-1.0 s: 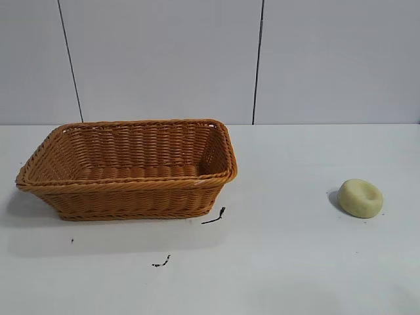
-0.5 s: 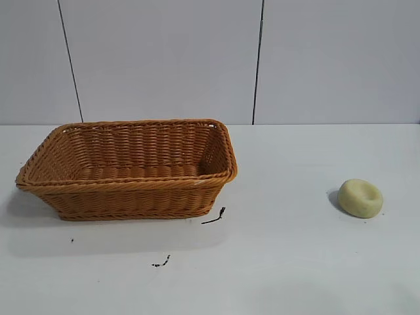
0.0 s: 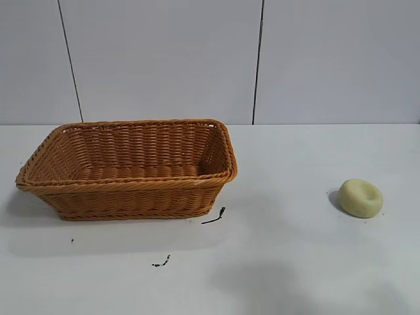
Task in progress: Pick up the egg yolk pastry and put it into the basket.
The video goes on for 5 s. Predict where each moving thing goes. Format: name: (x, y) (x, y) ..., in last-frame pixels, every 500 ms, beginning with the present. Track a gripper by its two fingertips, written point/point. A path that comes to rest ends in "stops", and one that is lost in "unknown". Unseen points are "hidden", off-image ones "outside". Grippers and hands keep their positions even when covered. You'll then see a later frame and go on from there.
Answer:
pale yellow egg yolk pastry: (360, 198) (360, 198) (360, 198) (361, 192) (365, 160) (370, 108) (302, 74) (185, 94) (152, 163) (150, 171) (150, 171)
black robot gripper: outside outside (338, 187)/(398, 183) (335, 197)/(389, 192) (349, 167)/(384, 159) (360, 115)/(382, 104) (291, 81)/(314, 68) (177, 102)/(198, 87) (144, 171)/(161, 156) (115, 126)/(168, 113) (194, 73)/(244, 64)

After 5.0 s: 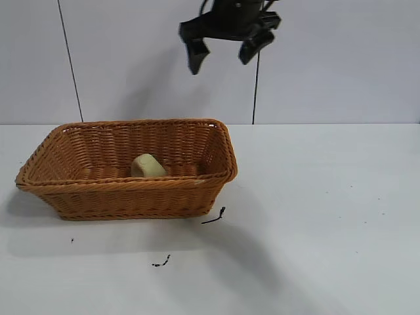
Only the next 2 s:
black robot gripper: (194, 73)/(244, 64) (283, 77)/(334, 72) (324, 85)/(375, 81) (402, 109)/(419, 105) outside

